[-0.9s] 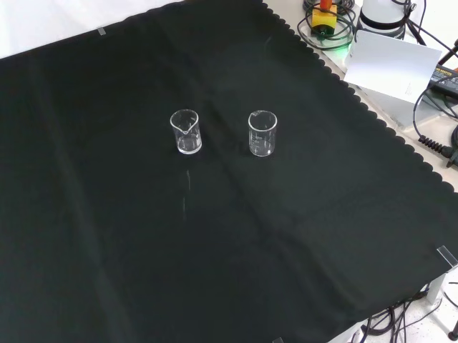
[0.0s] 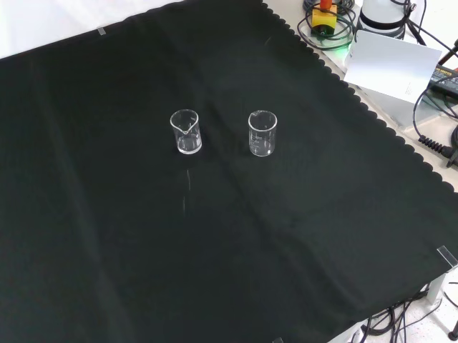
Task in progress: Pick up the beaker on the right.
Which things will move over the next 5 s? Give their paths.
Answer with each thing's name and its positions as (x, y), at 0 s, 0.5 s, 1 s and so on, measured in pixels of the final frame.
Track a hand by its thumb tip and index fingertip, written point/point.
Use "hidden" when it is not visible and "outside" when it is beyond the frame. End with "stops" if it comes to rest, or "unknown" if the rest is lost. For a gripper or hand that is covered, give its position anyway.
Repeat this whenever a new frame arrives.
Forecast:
white five-fingered robot hand: outside outside outside (198, 39)/(148, 30) (187, 23)/(136, 11) (188, 34)/(135, 24) (203, 79)/(148, 77) (211, 96)/(157, 99) (212, 106)/(158, 111) (209, 114)/(155, 119) (208, 121)/(155, 125)

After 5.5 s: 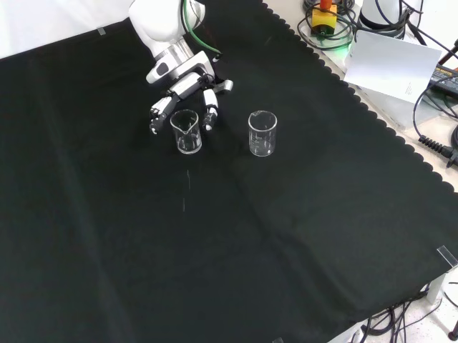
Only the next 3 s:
clear glass beaker: (187, 131) (187, 132) (187, 132) (187, 130) (183, 117) (179, 105) (176, 97)
white five-fingered robot hand: (208, 129)/(155, 132) (206, 131)/(157, 136) (205, 134)/(160, 139) (203, 134)/(161, 139) (201, 125)/(160, 126) (198, 115)/(158, 112) (197, 109)/(157, 104)

